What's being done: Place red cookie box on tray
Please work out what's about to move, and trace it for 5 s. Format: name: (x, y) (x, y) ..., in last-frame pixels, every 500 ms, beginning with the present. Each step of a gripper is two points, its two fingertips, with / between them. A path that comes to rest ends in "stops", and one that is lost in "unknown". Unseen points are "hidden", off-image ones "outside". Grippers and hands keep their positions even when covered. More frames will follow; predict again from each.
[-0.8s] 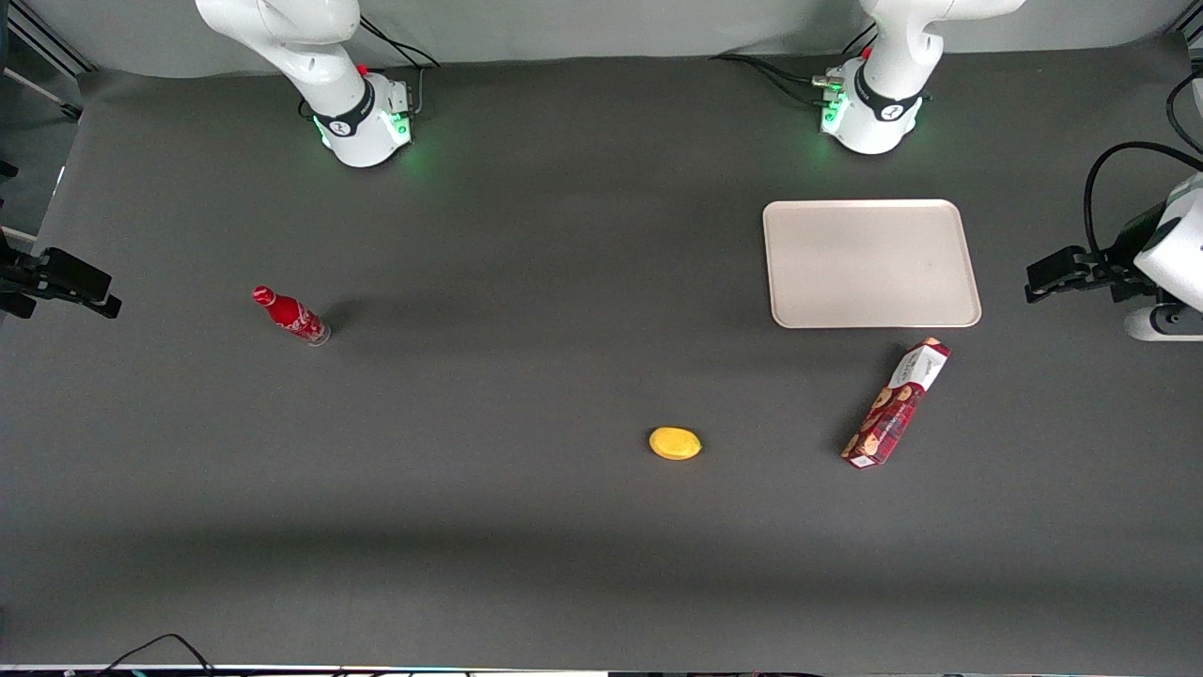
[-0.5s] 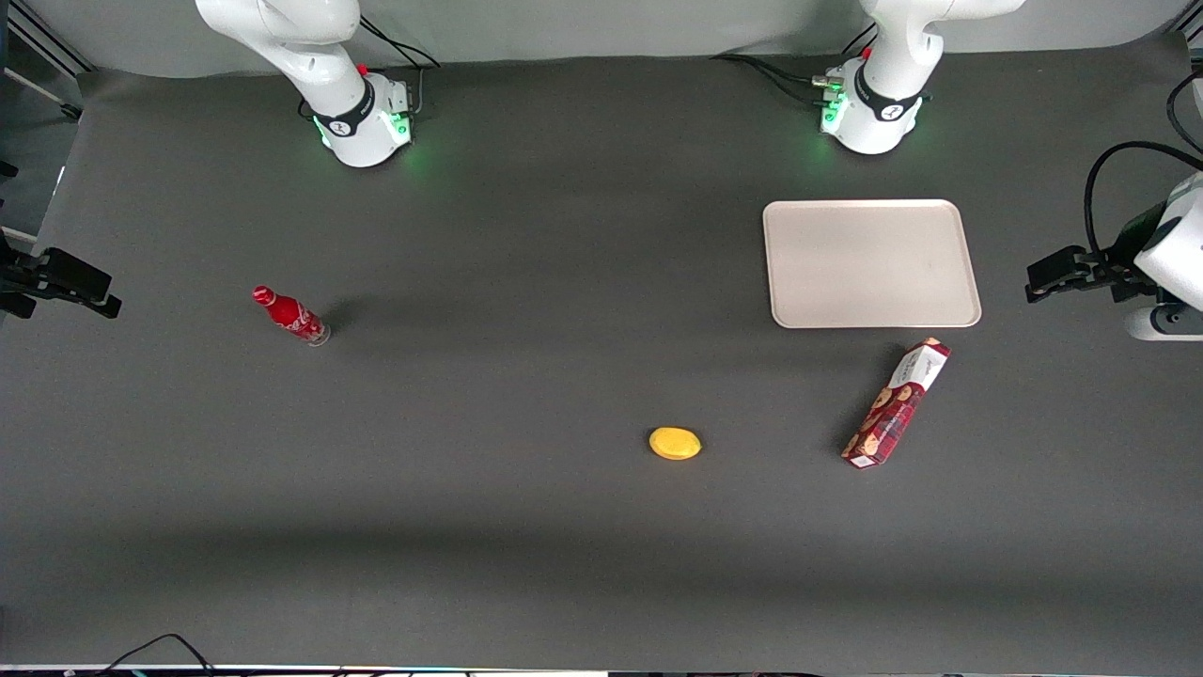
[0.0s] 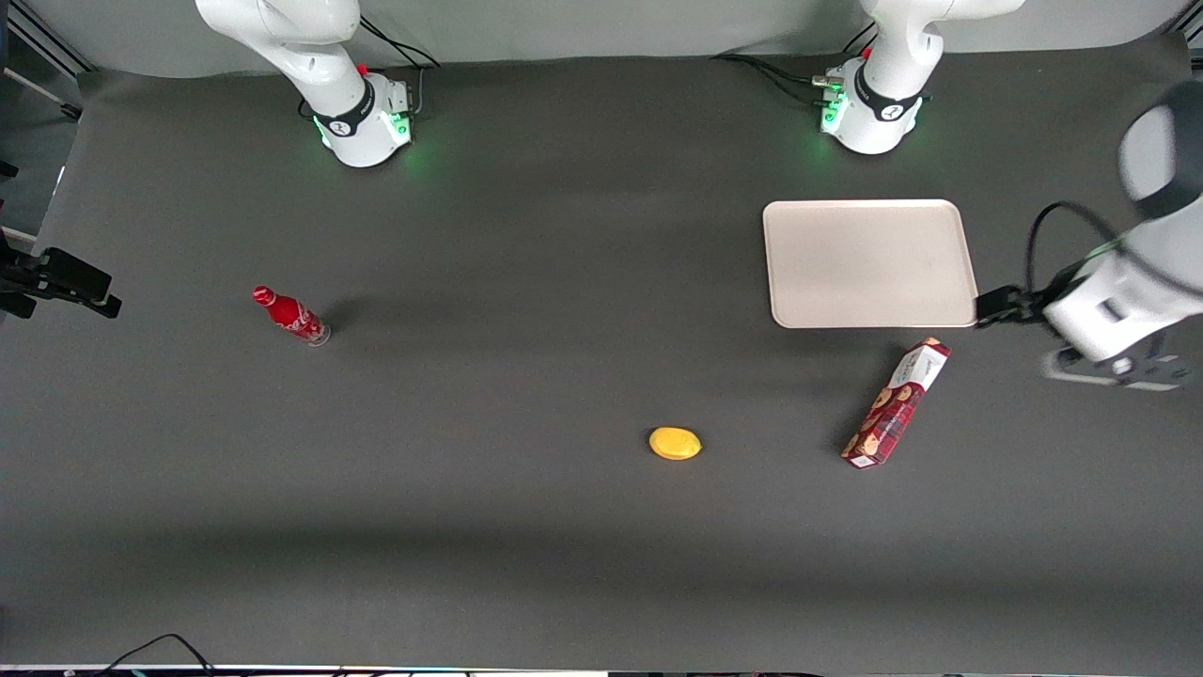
red cookie box: (897, 402) (897, 402) (897, 402) (910, 399) (1008, 354) (1083, 263) (1035, 237) (983, 249) (961, 256) stops
right gripper: (977, 303)/(976, 322) (934, 337)/(941, 358) (891, 372)/(907, 395) (894, 382)/(909, 404) (999, 337)/(1006, 358) (1076, 248)/(1080, 268) (1027, 225)/(1032, 244) (972, 235)/(981, 254) (951, 236)/(963, 257) (975, 249)/(983, 268) (996, 259)/(1000, 276)

